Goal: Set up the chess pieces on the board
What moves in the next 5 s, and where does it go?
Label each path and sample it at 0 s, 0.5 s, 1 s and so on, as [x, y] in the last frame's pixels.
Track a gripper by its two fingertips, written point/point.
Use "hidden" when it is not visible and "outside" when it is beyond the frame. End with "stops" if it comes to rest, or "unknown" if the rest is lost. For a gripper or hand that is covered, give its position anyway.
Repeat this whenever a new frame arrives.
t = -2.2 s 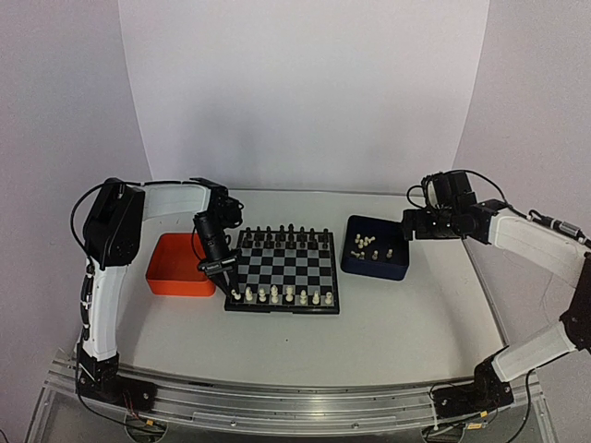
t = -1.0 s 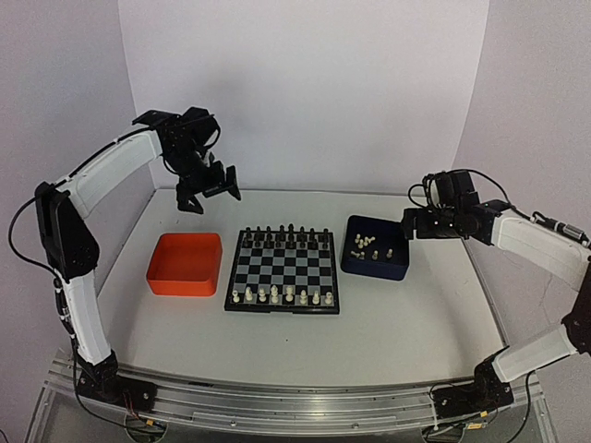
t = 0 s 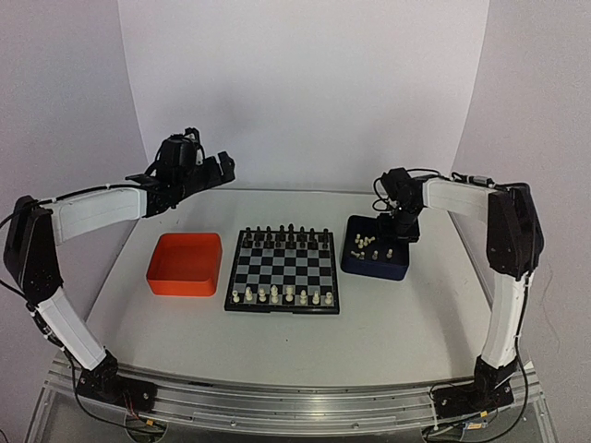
white pawn: [389, 254] [389, 254] [390, 255] [389, 247] [388, 229] [346, 253] [326, 276] [325, 286] stops
robot's left gripper: [200, 175]/[232, 164] [208, 179]/[240, 169] [209, 181]/[240, 171] [210, 182]/[241, 172] [210, 186]/[240, 175] [208, 188]/[238, 177] [206, 190]/[237, 179] stops
robot's right gripper: [381, 240]/[402, 241] [387, 249]/[397, 249] [390, 251]/[392, 251] [391, 251]/[392, 251] [390, 231]/[392, 231] [336, 245]/[337, 244] [325, 272]/[326, 272] [324, 283]/[325, 282] [325, 286]/[326, 285] [323, 287]/[328, 284] [316, 280]/[327, 275]

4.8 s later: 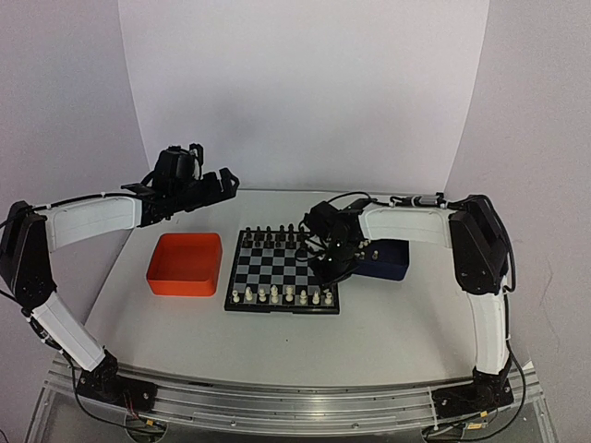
white pawn: [361, 244] [361, 244] [361, 244] [361, 244] [361, 244] [361, 244] [361, 244] [358, 232] [331, 244] [314, 273] [315, 284]
robot's right gripper: [321, 288]/[329, 283] [315, 267]/[333, 259] [356, 228]/[371, 228] [353, 237]/[363, 236] [355, 239]/[364, 239] [358, 241]/[365, 240] [361, 241]/[364, 241] [362, 229]/[364, 229] [325, 241]/[327, 241] [313, 271]/[314, 270] [313, 280]/[315, 279]

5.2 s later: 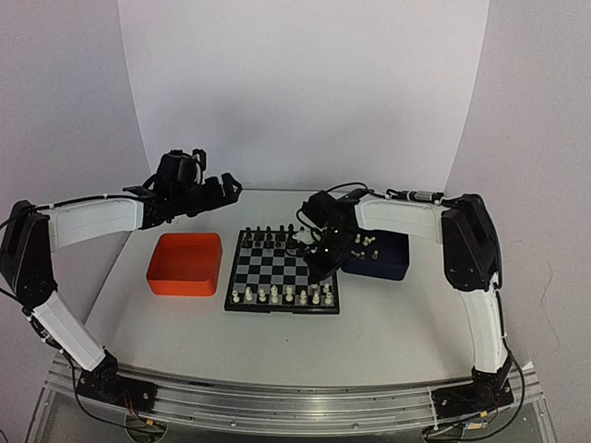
robot's right gripper: [313, 281]/[314, 280] [312, 282]/[314, 281] [311, 284]/[313, 282] [312, 284]/[313, 283] [309, 287]/[316, 282] [300, 273]/[320, 260] [353, 224]/[374, 220] [358, 235]/[371, 232] [358, 237]/[370, 235] stops

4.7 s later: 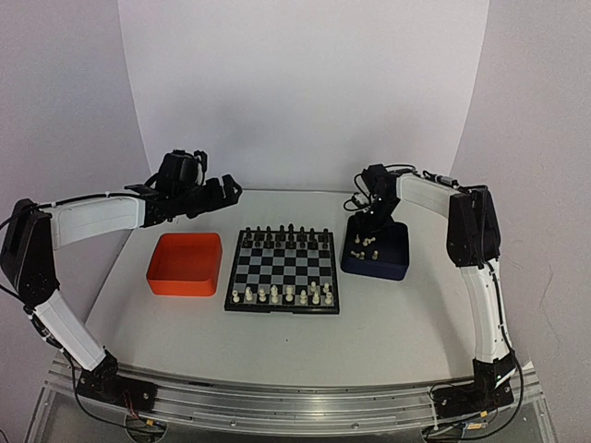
white pawn: [366, 241] [366, 242] [365, 243] [363, 240] [363, 233] [348, 232] [304, 256] [299, 272] [300, 283] stops
white pawn: [371, 239] [371, 239] [370, 241] [368, 243] [364, 247] [362, 253] [368, 257] stops
robot's right gripper: [361, 238]/[367, 236] [362, 239]/[368, 238] [364, 240]/[365, 239] [361, 240]/[362, 240] [364, 224]/[366, 224] [359, 223]/[361, 223] [302, 253]/[304, 251] [298, 268]/[299, 266] [299, 280]/[300, 279] [299, 282]/[301, 281] [300, 285]/[301, 284]

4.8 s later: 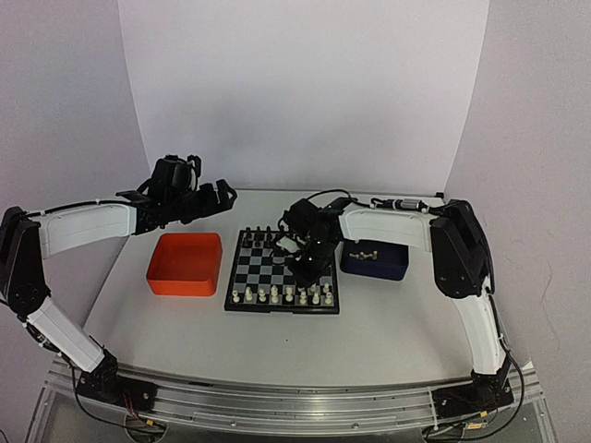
white pawn: [375, 255] [375, 255] [375, 255] [375, 255] [375, 255] [375, 255] [375, 255] [375, 255] [375, 255] [377, 250] [383, 246]
robot's left gripper: [204, 207]/[234, 195] [204, 207]/[234, 195] [204, 208]/[234, 196] [205, 206]/[235, 194] [211, 196]/[242, 187] [211, 179]/[242, 171] [215, 174]/[246, 165] stops
robot's right gripper: [300, 285]/[301, 284] [299, 287]/[303, 283] [296, 288]/[304, 281] [294, 254]/[312, 241] [357, 220]/[375, 216] [358, 234]/[376, 229] [366, 252]/[382, 248] [371, 251]/[381, 249] [373, 252]/[379, 251] [376, 252]/[377, 252] [378, 228]/[378, 227]

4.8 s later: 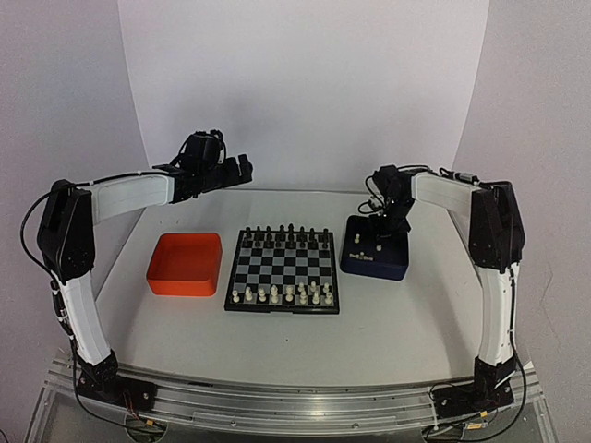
white pawn: [379, 247] [391, 242] [397, 239] [397, 239] [397, 239] [394, 240] [330, 244] [293, 269] [288, 278] [289, 287] [288, 287]
robot's left gripper: [219, 177]/[250, 169] [212, 187]/[243, 179] [207, 191]/[238, 185] [208, 192]/[239, 186] [209, 195]/[239, 188] [209, 195]/[239, 188] [207, 201]/[237, 194] [202, 205]/[232, 196] [199, 208]/[230, 200] stops
robot's right gripper: [379, 242]/[381, 242] [362, 209]/[363, 209] [377, 227]/[389, 226] [387, 233]/[401, 229] [388, 241]/[400, 237] [392, 238]/[394, 238] [337, 225]/[338, 224] [292, 269]/[293, 268] [286, 277]/[288, 276] [286, 287]/[289, 285] [281, 283]/[291, 278]

